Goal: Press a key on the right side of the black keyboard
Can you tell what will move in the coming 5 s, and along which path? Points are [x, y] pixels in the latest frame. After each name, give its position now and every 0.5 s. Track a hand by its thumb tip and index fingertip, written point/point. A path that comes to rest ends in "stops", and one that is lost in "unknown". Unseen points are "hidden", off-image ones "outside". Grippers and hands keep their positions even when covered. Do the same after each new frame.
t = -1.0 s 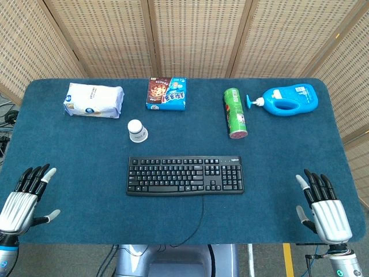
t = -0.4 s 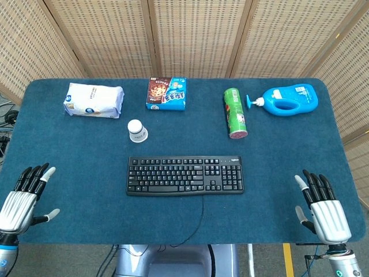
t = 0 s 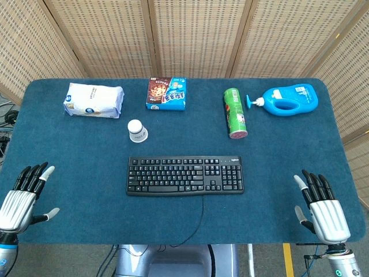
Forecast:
right robot hand: [296, 207]/[295, 176] [294, 203]/[292, 173] [273, 189]/[264, 162] [262, 195]/[251, 173] [251, 200]/[240, 181] [247, 201]/[235, 182] [246, 200]/[235, 182] [246, 200]/[235, 182] [245, 200]/[235, 182] [246, 199]/[235, 181] [254, 196]/[245, 174]

